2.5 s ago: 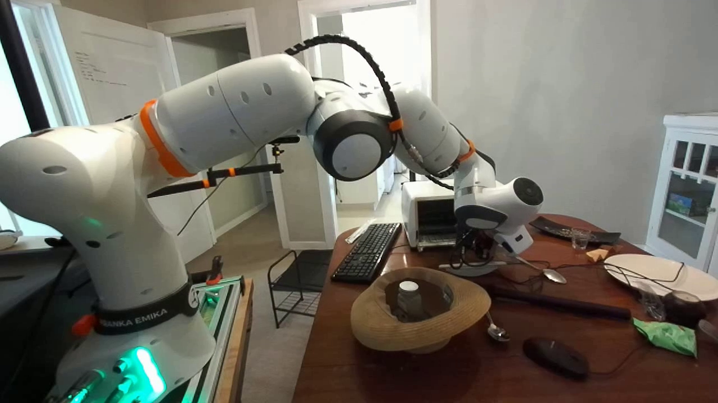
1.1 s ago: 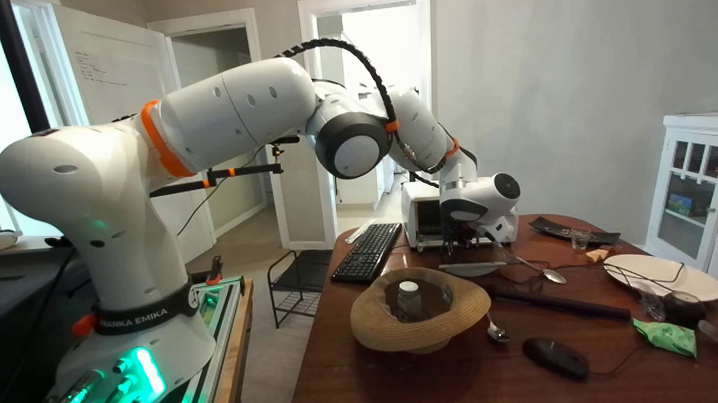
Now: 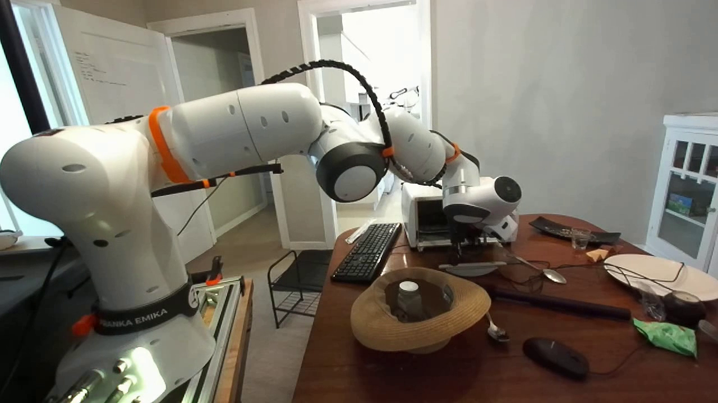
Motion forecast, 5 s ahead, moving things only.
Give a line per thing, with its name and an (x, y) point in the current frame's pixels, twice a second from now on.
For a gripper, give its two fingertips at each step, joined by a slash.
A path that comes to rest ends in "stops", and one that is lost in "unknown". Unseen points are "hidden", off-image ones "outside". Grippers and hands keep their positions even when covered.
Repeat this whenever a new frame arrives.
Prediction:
gripper: (465, 236)/(465, 236) (498, 244)/(498, 243) (534, 257)/(534, 257) (532, 286)/(533, 286) (521, 275)/(521, 274) (533, 272)/(533, 272) (544, 279)/(544, 273) (537, 293)/(539, 274) (537, 301)/(539, 280) (536, 311)/(538, 289) (539, 312)/(540, 299)

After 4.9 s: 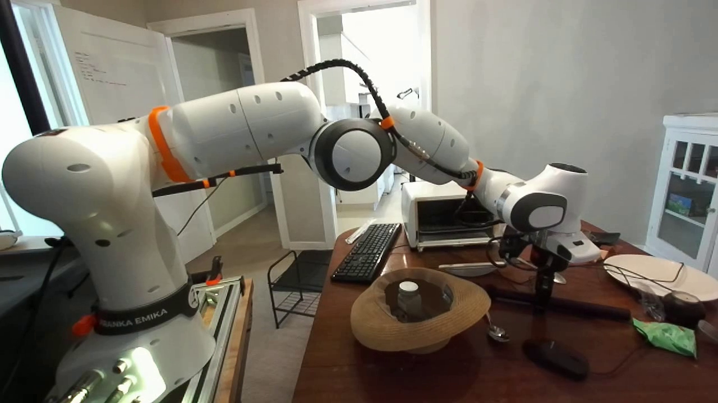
black telescopic pole: (525, 298) (523, 295) (533, 287) (558, 254) (585, 222) (601, 194) (610, 186) (598, 184) (569, 153) (577, 163) (588, 173)
gripper: (539, 313)/(540, 298) (541, 307)/(541, 300) (548, 297)/(548, 290) (580, 261)/(577, 255) (613, 218)/(608, 213) (624, 189)/(621, 185) (632, 182)/(633, 176) (608, 189)/(611, 181) (578, 159)/(579, 149) (580, 167)/(581, 158) (599, 181)/(601, 171)

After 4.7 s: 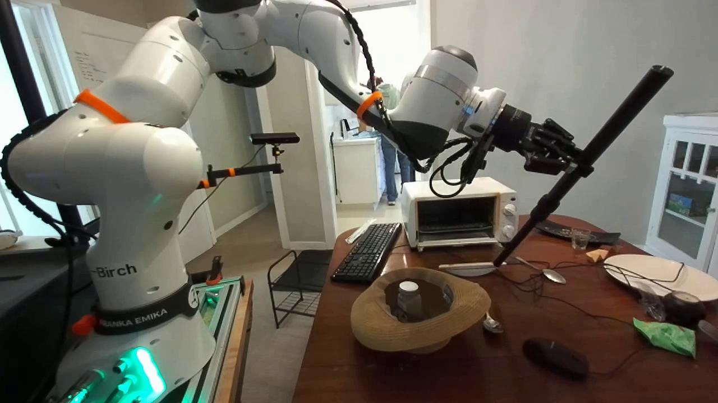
black telescopic pole: (580, 166) (587, 178) (584, 194) (583, 206) (580, 214) (577, 216) (579, 215) (581, 218) (583, 203) (599, 213) (614, 224)
gripper: (589, 173)/(590, 164) (595, 187)/(598, 177) (584, 209)/(590, 198) (577, 222)/(584, 212) (580, 230)/(587, 219) (578, 226)/(585, 216) (578, 226)/(584, 216) (581, 231)/(587, 220) (583, 214)/(590, 203) (594, 211)/(601, 199) (617, 241)/(627, 228)

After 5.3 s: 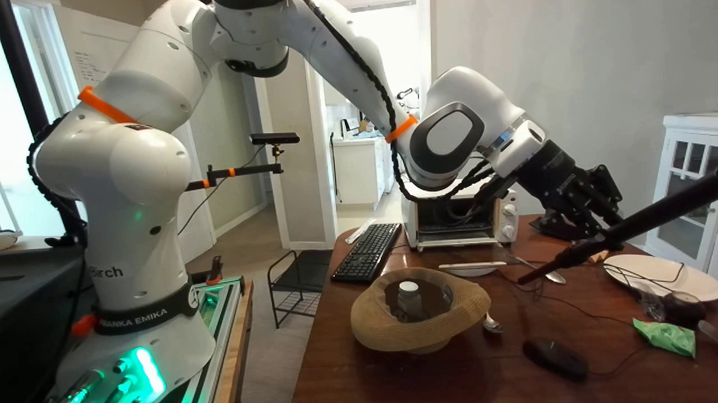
black telescopic pole: (624, 231) (625, 238) (626, 245) (629, 255) (629, 278) (618, 323) (611, 312) (611, 302) (610, 297) (602, 295) (611, 267)
gripper: (616, 249)/(626, 236) (601, 267)/(611, 255) (633, 273)/(646, 260) (639, 273)/(654, 260) (642, 293)/(658, 280) (635, 348)/(650, 336) (609, 322)/(621, 311) (614, 312)/(626, 301) (609, 306)/(620, 296) (591, 303)/(602, 295) (598, 280)/(610, 272)

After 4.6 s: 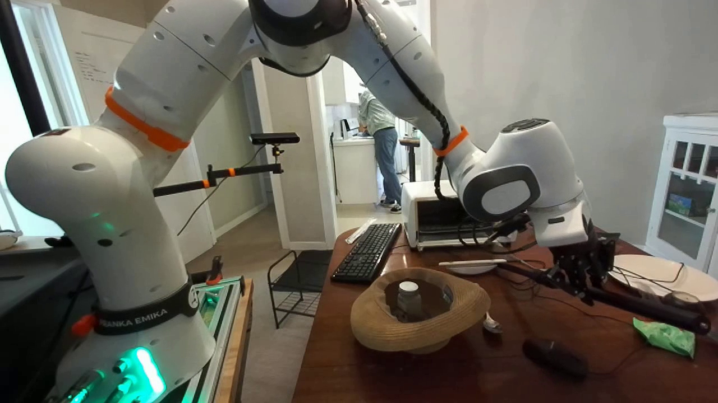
black telescopic pole: (599, 294) (614, 260) (621, 262) (628, 270) (631, 322) (638, 342) (631, 345) (615, 345) (602, 345) (586, 345) (581, 345)
gripper: (588, 302)/(599, 294) (603, 272)/(615, 263) (607, 250)/(618, 241) (639, 280)/(653, 271) (648, 350)/(665, 342) (684, 386)/(702, 379) (700, 402)/(716, 396) outside (717, 401)/outside (715, 390)/outside (687, 393)/outside

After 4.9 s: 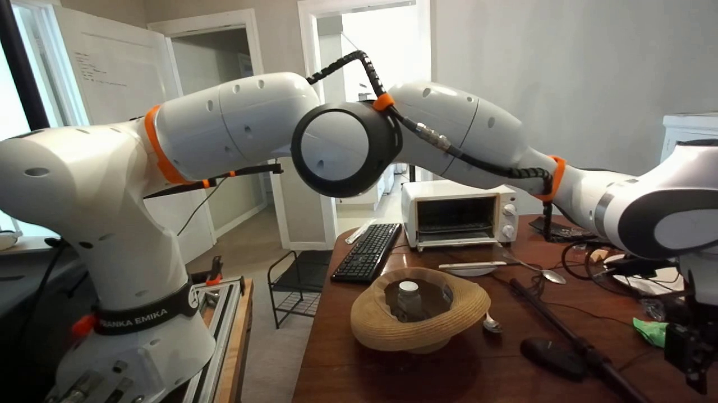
black telescopic pole: (581, 345) (581, 345) (580, 345) (580, 345) (581, 345) (593, 349) (635, 339) (656, 305) (634, 326) (622, 331) (615, 326)
gripper: (701, 392)/outside (660, 398)/(709, 385) (604, 376)/(643, 367) (583, 372)/(619, 364) (586, 379)/(616, 373) (593, 391)/(607, 389) (658, 393)/(658, 393) (705, 359)/(705, 359) (666, 370)/(666, 370) (649, 373)/(649, 373) (624, 352)/(624, 352)

